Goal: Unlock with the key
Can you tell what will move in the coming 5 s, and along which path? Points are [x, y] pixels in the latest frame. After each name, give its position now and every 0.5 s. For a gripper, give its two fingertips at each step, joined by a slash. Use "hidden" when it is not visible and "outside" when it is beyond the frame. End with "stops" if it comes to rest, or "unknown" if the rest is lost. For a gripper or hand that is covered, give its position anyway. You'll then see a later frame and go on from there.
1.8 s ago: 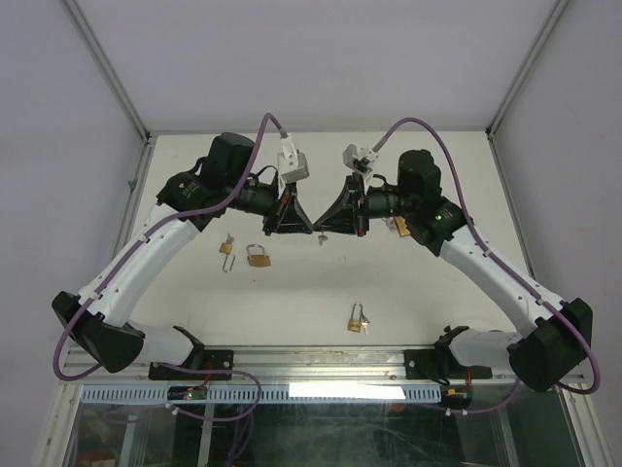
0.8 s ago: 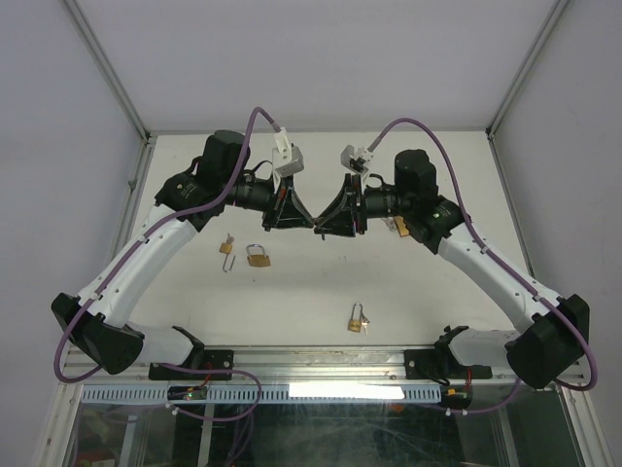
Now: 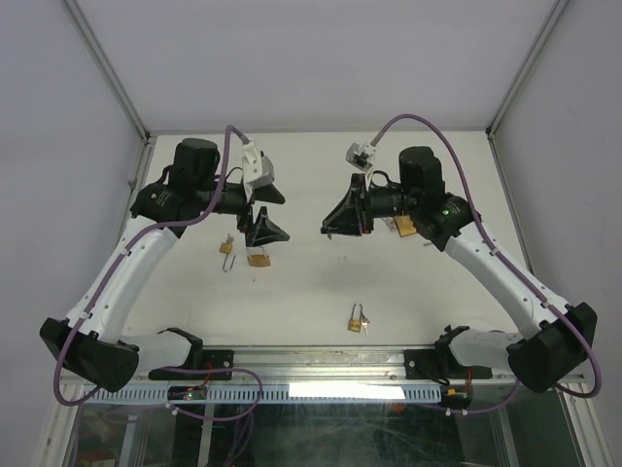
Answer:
silver keys on a ring: [328, 233] [325, 216] [324, 205] [324, 204] [324, 204] [321, 205] [323, 205] [327, 204] [322, 210] [322, 216] [321, 221]
robot's left gripper: [285, 201]/[290, 236] [308, 212]/[310, 233] [319, 196]/[321, 213] [322, 195]/[323, 207] [324, 200]/[325, 206] [323, 202]/[323, 204] [321, 206]/[321, 208] [319, 204]/[319, 206] [308, 211]/[308, 213] stops
robot's right gripper: [322, 227]/[322, 224] [318, 204]/[320, 200] [318, 196]/[319, 192] [318, 196]/[319, 192] [318, 196]/[319, 192] [318, 197]/[319, 194] [323, 207]/[324, 203] [329, 218]/[338, 192] [318, 211]/[320, 193] [312, 217]/[313, 205] [313, 214]/[314, 213]

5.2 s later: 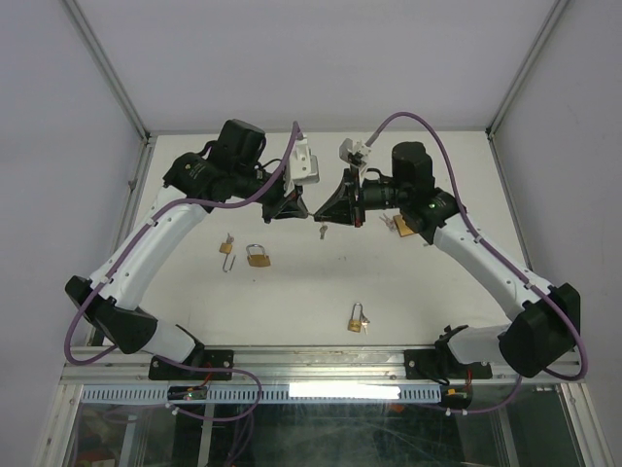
medium brass padlock: [259, 258] [259, 258] [259, 258] [259, 261] [260, 265] [270, 233] [283, 202] [271, 214] [256, 239] [259, 256] [259, 256]
silver keys on a ring: [321, 224] [328, 226] [336, 233] [337, 234] [337, 234] [339, 231] [340, 219] [341, 220] [341, 226] stops
robot's left gripper: [308, 215]/[308, 216] [299, 205]/[303, 241] [262, 242]/[262, 274] [258, 248]/[257, 278] [262, 258]/[261, 270] [267, 255]/[268, 266] [291, 196]/[294, 206] [296, 177]/[296, 188] [290, 231]/[293, 238] [291, 232]/[293, 239] [267, 235]/[251, 264]
robot's right gripper: [314, 216]/[314, 216] [320, 217]/[320, 217] [331, 226]/[331, 226] [331, 228]/[331, 228] [330, 228]/[331, 227] [332, 227]/[332, 227] [334, 217]/[334, 216] [333, 207]/[333, 207] [334, 217]/[334, 216] stops

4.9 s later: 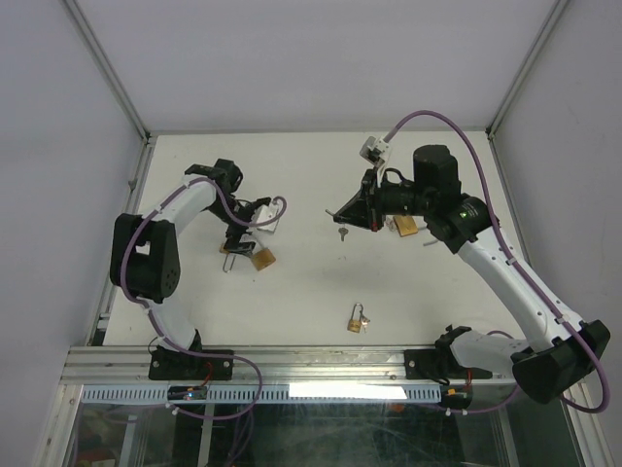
medium brass padlock: [259, 256] [259, 256] [259, 256] hidden hidden [285, 202] [288, 199] [291, 199] stops
silver keys on a ring: [341, 226] [341, 226] [341, 225] [344, 224] [336, 221] [323, 219] stops
robot's left gripper: [265, 228]/[253, 257] [272, 247]/[250, 271] [275, 251]/[254, 267] [272, 254]/[261, 264] [282, 219]/[278, 238] [292, 192]/[293, 213] [293, 189]/[293, 209] [296, 189]/[296, 208] [298, 190]/[297, 208] stops
robot's right gripper: [334, 216]/[334, 216] [335, 217]/[335, 217] [335, 217]/[335, 217] [337, 216]/[337, 216] [341, 221]/[341, 221] [314, 207]/[314, 207] [313, 211]/[313, 211] stops

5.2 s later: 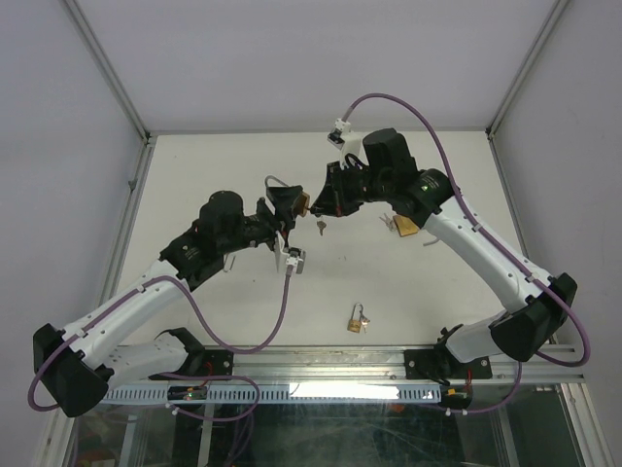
medium brass padlock: [294, 199] [296, 201] [299, 202] [302, 204] [305, 209] [320, 168] [324, 116] [322, 98] [324, 98] stops
silver keys on a ring: [319, 219] [319, 216] [320, 214] [321, 215] [325, 219] [343, 185] [349, 146] [348, 131] stops
robot's left gripper: [303, 193]/[300, 210] [303, 194]/[303, 213] [305, 194]/[307, 214] [309, 195]/[311, 216] [310, 193]/[311, 214] [304, 164]/[317, 205] [296, 106]/[309, 138] [320, 96]/[320, 116] [323, 95]/[323, 108] [323, 99]/[323, 101] [327, 99]/[328, 101]
robot's right gripper: [312, 209]/[312, 209] [312, 205]/[312, 205] [312, 203]/[312, 203] [312, 203]/[334, 192] [302, 204]/[310, 200] [316, 187]/[319, 186] [332, 112]/[333, 109] [327, 101]/[327, 96] [327, 101]/[328, 96] [329, 101]/[329, 95] [329, 107]/[331, 94]

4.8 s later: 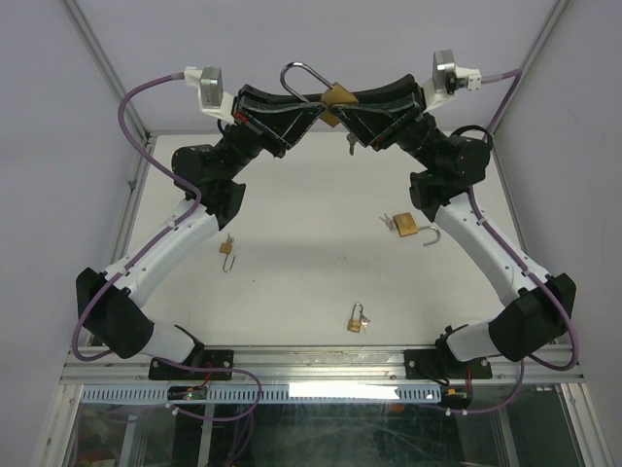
medium brass padlock: [328, 97] [328, 97] [328, 97] [329, 99] [326, 97] [328, 100] [333, 110] [333, 116] [331, 116] [328, 116] [320, 99]
silver keys on a ring: [351, 135] [349, 130] [348, 127] [347, 133] [342, 132] [344, 135] [346, 146] [349, 148] [346, 148] [344, 148] [338, 133]
robot's left gripper: [325, 99]/[325, 101] [328, 97]/[328, 100] [324, 96]/[324, 99] [325, 99]/[325, 102] [323, 98]/[324, 101] [319, 94]/[320, 96] [329, 110]/[329, 112] [330, 115]/[331, 117] [333, 113]/[335, 125] [332, 113]/[332, 116] [318, 88]/[319, 92]
robot's right gripper: [330, 103]/[331, 95] [329, 115]/[333, 89] [347, 129]/[348, 110] [350, 120]/[350, 120] [344, 115]/[344, 114] [339, 109]/[338, 106] [333, 130]/[333, 116] [342, 125]/[343, 115] [340, 122]/[340, 120] [338, 120]/[337, 116] [343, 132]/[342, 118]

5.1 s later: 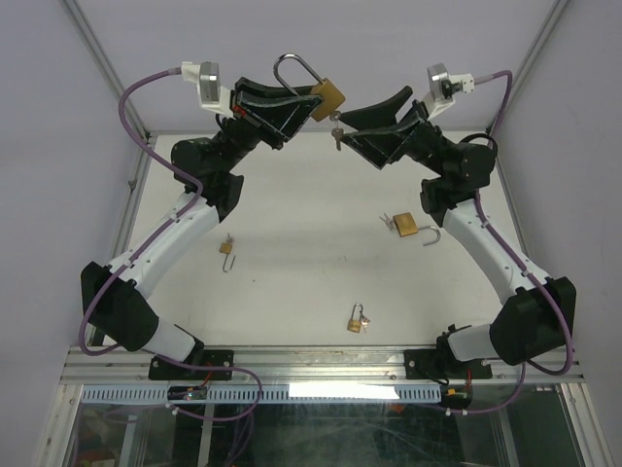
medium brass padlock: [318, 92] [321, 100] [325, 108] [327, 108] [328, 98] [326, 98] [328, 96] [327, 94] [326, 94] [323, 107] [325, 108]
silver keys on a ring: [336, 127] [339, 134] [341, 140] [344, 142] [346, 136] [342, 135] [345, 133] [343, 132] [341, 133] [339, 145] [338, 145]
robot's left gripper: [320, 89]/[320, 93] [325, 96]/[326, 100] [330, 106]/[331, 109] [331, 105]/[332, 111] [335, 107]/[338, 121] [332, 106]/[333, 111] [333, 105]/[334, 108] [332, 100]/[332, 103] [331, 102]/[331, 105] [327, 115]/[327, 119] [330, 118]/[330, 122]
robot's right gripper: [342, 133]/[341, 114] [336, 121]/[334, 101] [338, 117]/[337, 106] [342, 114]/[342, 113] [346, 103]/[346, 101] [343, 103]/[343, 102] [344, 116]/[342, 97] [340, 118]/[339, 108] [339, 119]/[339, 119] [336, 131]/[335, 131] [347, 134]/[345, 122]

